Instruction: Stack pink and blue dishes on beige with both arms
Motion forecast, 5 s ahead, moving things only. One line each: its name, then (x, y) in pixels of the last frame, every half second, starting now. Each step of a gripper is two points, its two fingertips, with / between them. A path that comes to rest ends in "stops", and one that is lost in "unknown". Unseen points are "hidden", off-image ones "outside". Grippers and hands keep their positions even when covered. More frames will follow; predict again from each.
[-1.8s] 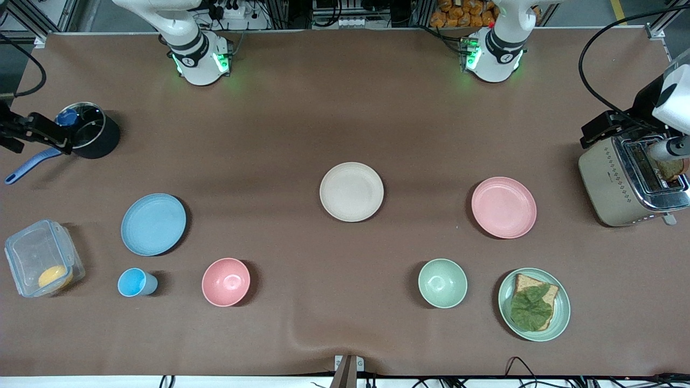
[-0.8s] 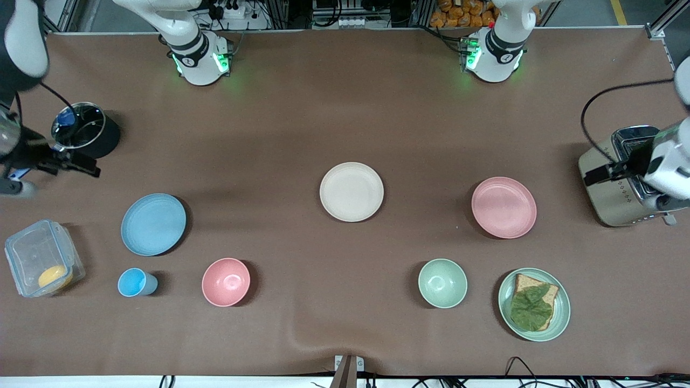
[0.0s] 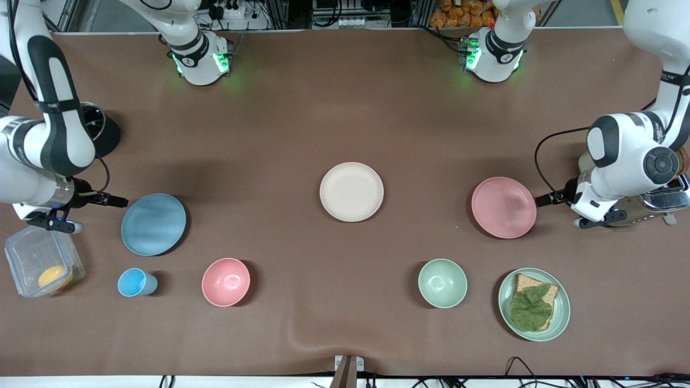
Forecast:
pink plate: (503, 207) (503, 207) (503, 207) (503, 207) (504, 212) (492, 218) (450, 212) (394, 199) (360, 190) (355, 188) (353, 187)
blue plate: (153, 224) (153, 224) (153, 224) (153, 224) (154, 225) (154, 225) (154, 222) (156, 210) (165, 196) (180, 188) (189, 186)
robot's left gripper: (539, 204)/(566, 197) (535, 207)/(560, 201) (530, 210)/(552, 205) (529, 211)/(546, 207) (527, 210)/(535, 209) (526, 215)/(528, 214) (480, 205)/(481, 205) (415, 185)/(416, 185) (388, 180)/(389, 179) (384, 178)/(386, 178) (382, 177)/(383, 177)
robot's right gripper: (98, 197)/(125, 203) (104, 209)/(131, 215) (111, 213)/(137, 219) (118, 214)/(142, 220) (129, 217)/(135, 219) (128, 219)/(130, 219) (123, 214)/(125, 214) (122, 203)/(124, 204) (130, 190)/(132, 190) (148, 181)/(149, 182) (155, 181)/(156, 181)

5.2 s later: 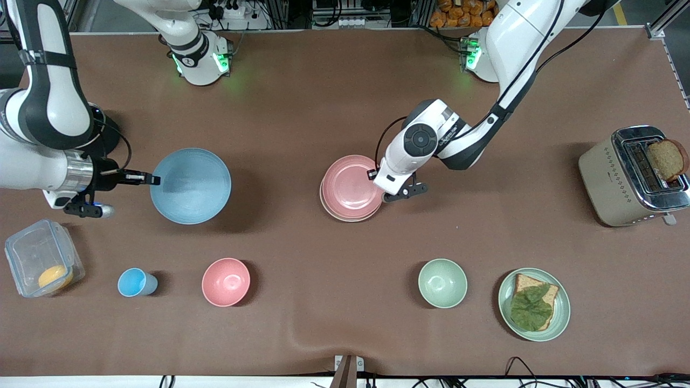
blue plate: (191, 185) (211, 185) (231, 185) (240, 185) (248, 182) (284, 174) (327, 176) (343, 179) (351, 181) (353, 185) (352, 189)
robot's left gripper: (381, 177)/(383, 177) (379, 177)/(381, 177) (379, 195)/(397, 188) (482, 205)/(512, 189) (543, 162)/(583, 148) (587, 156)/(630, 148) (577, 155)/(620, 148) (575, 155)/(617, 149) (576, 155)/(618, 148) (584, 140)/(628, 133) (590, 123)/(636, 117)
robot's right gripper: (157, 180)/(159, 181) (175, 180)/(177, 180) (204, 181)/(206, 182) (206, 181)/(208, 181) (207, 180)/(209, 181) (249, 170)/(251, 170) (299, 170)/(301, 170) (314, 171)/(315, 171) (322, 173)/(323, 173) (324, 176)/(326, 177) (289, 178)/(308, 182)

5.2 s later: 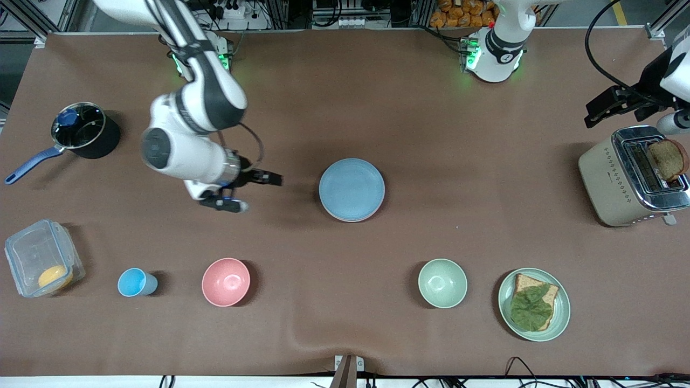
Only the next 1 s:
robot's right gripper: (252, 178)/(278, 182) (160, 167)/(192, 170) (73, 157)/(108, 157)

